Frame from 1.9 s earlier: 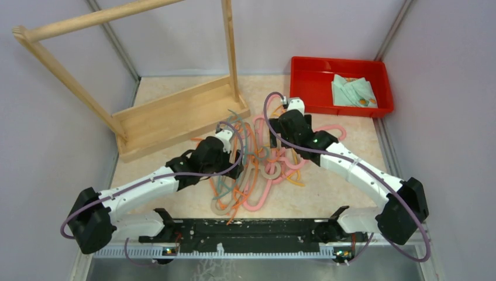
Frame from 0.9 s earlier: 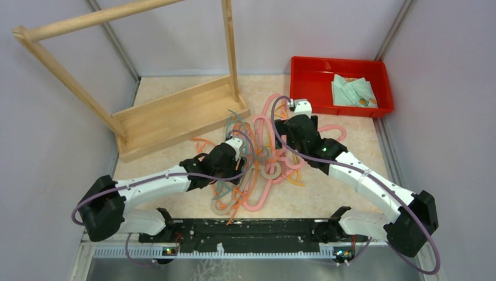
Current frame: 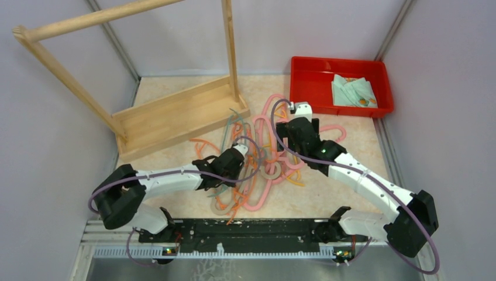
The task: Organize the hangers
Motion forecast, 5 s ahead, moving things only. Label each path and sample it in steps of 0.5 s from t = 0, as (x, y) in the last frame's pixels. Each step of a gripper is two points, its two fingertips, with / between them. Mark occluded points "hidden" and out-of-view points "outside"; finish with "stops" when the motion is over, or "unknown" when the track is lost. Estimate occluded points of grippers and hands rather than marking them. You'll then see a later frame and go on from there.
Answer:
teal hanger: (232, 154) (231, 144) (208, 88) (199, 47) (209, 38) (212, 34) (214, 29) (215, 28) (218, 28) (215, 34) (213, 35)
robot's left gripper: (233, 177)/(237, 179) (239, 168)/(239, 168) (228, 123)/(228, 123) (221, 69)/(221, 69) (227, 60)/(227, 60) (229, 49)/(229, 49) (229, 39)/(229, 39) (229, 35)/(229, 35) (232, 48)/(242, 41) (215, 61)/(227, 62) (200, 65)/(217, 69)
robot's right gripper: (281, 139)/(305, 136) (282, 140)/(306, 138) (290, 138)/(314, 136) (296, 135)/(320, 134) (298, 135)/(322, 134) (299, 135)/(323, 133) (301, 134)/(325, 132) (300, 132)/(325, 130) (299, 133)/(324, 131) (291, 135)/(315, 131) (280, 134)/(302, 129)

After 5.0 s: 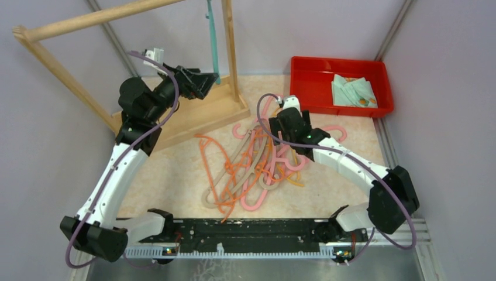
orange hanger: (246, 172) (246, 172) (246, 172) (247, 171) (248, 170) (243, 160) (237, 164) (235, 169) (235, 169) (236, 165) (233, 131)
orange hanger: (219, 171) (219, 171) (219, 171) (220, 171) (223, 170) (229, 175) (217, 175) (212, 175) stops
beige hanger: (241, 168) (241, 168) (241, 168) (243, 168) (253, 168) (249, 162) (239, 165) stops
pink hanger: (265, 164) (265, 164) (265, 164) (267, 165) (277, 174) (278, 162) (272, 165) stops
robot's left gripper: (199, 69)/(216, 72) (198, 110)/(213, 112) (240, 165)/(249, 170) (242, 188)/(251, 196) (248, 189)/(249, 190) (250, 166)/(250, 166) (238, 182)/(239, 183) (237, 183)/(246, 190) (238, 187)/(243, 191) (241, 187)/(241, 187) (240, 150)/(240, 150)
robot's right gripper: (278, 134)/(300, 129) (268, 136)/(282, 133) (285, 122)/(300, 122) (291, 122)/(308, 122) (293, 124)/(311, 125) (296, 129)/(314, 129) (295, 128)/(313, 129) (297, 132)/(315, 132) stops

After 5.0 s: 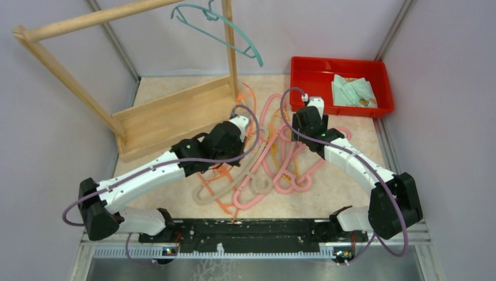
orange hanger: (235, 134) (197, 85) (186, 52) (188, 39) (190, 36) (196, 34) (209, 31) (210, 32) stops
robot's left gripper: (243, 154)/(243, 154) (212, 97)/(212, 97) (201, 60)/(201, 60) (200, 44)/(200, 44) (198, 38)/(198, 38) (202, 34)/(202, 34) (217, 29)/(217, 29) (213, 46)/(223, 36) (198, 51)/(212, 47) (220, 133)/(234, 136) (222, 165)/(233, 166)
robot's right gripper: (298, 133)/(316, 134) (300, 133)/(318, 133) (303, 130)/(322, 130) (304, 127)/(323, 127) (304, 126)/(323, 126) (305, 127)/(324, 127) (306, 127)/(324, 127) (304, 127)/(325, 127) (303, 127)/(324, 127) (302, 127)/(324, 128) (301, 133)/(322, 133)

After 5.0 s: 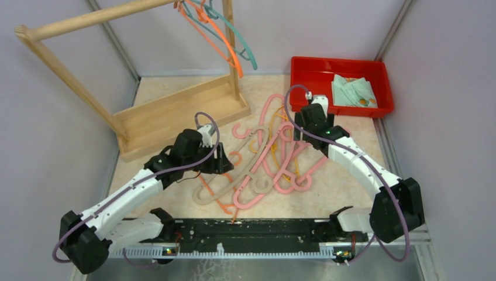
orange hanger: (212, 175) (212, 175) (212, 175) (212, 175) (215, 171) (220, 158) (223, 165) (224, 166) (225, 167) (225, 167) (225, 163)
beige hanger: (236, 167) (236, 167) (236, 167) (236, 167) (236, 166) (245, 172) (247, 174) (248, 175) (248, 175) (247, 174) (244, 173)
pink hanger: (270, 168) (270, 168) (270, 168) (270, 168) (270, 168) (274, 170) (277, 172) stops
robot's left gripper: (221, 166)/(233, 167) (216, 179)/(227, 176) (219, 178)/(229, 174) (220, 176)/(229, 171) (224, 169)/(228, 167) (225, 156)/(228, 155) (225, 147)/(230, 146) (234, 167)/(243, 165) (234, 175)/(243, 174) (239, 173)/(246, 172) (240, 172)/(240, 172)
robot's right gripper: (301, 133)/(322, 133) (300, 133)/(320, 134) (299, 140)/(320, 140) (301, 143)/(321, 144) (301, 145)/(321, 145) (301, 145)/(321, 145) (301, 145)/(320, 145) (300, 149)/(320, 150) (300, 153)/(320, 154) stops

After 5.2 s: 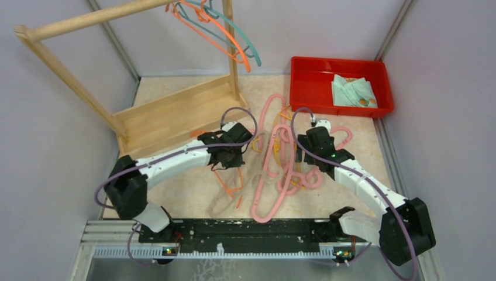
orange hanger: (226, 161) (227, 164) (229, 167) (229, 167) (229, 167) (229, 166) (231, 165) (226, 145) (216, 111) (191, 56) (189, 33)
beige hanger: (243, 172) (247, 178) (250, 183) stops
robot's left gripper: (237, 164)/(237, 164) (230, 151)/(230, 151) (232, 176)/(232, 176) (246, 172)/(257, 172) (244, 181)/(256, 179) (246, 180)/(255, 177) (250, 178)/(250, 178) (251, 169)/(251, 169) (241, 132)/(241, 132) (210, 67)/(210, 67) (217, 52)/(217, 52)
robot's right gripper: (299, 154)/(319, 156) (299, 154)/(318, 155) (298, 154)/(317, 155) (298, 155)/(317, 156) (297, 156)/(316, 157) (296, 158)/(314, 159) (296, 160)/(315, 161) (296, 160)/(315, 161) (297, 155)/(316, 156) (297, 142)/(315, 143) (297, 141)/(316, 142)

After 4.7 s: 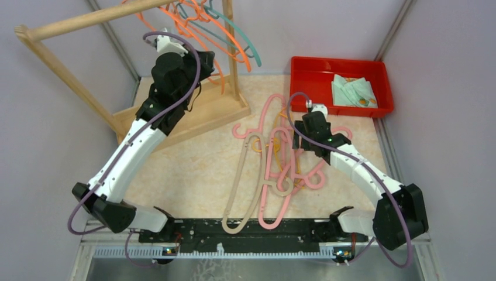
orange hanger: (184, 33) (194, 34) (195, 32) (197, 30) (199, 30) (201, 35) (197, 38) (196, 39) (198, 39) (196, 39) (194, 40)
robot's left gripper: (212, 53)/(212, 53) (213, 47)/(213, 47) (207, 35)/(207, 35) (207, 34)/(207, 34) (206, 46)/(213, 38) (192, 54)/(208, 46) (197, 117)/(213, 112) (229, 154)/(245, 158) (247, 182)/(260, 192) (249, 193)/(262, 203) (248, 192)/(260, 199)
robot's right gripper: (297, 141)/(316, 142) (297, 139)/(316, 140) (298, 139)/(316, 139) (298, 139)/(317, 139) (297, 139)/(317, 139) (297, 140)/(317, 141) (295, 140)/(316, 141) (291, 145)/(309, 147) stops

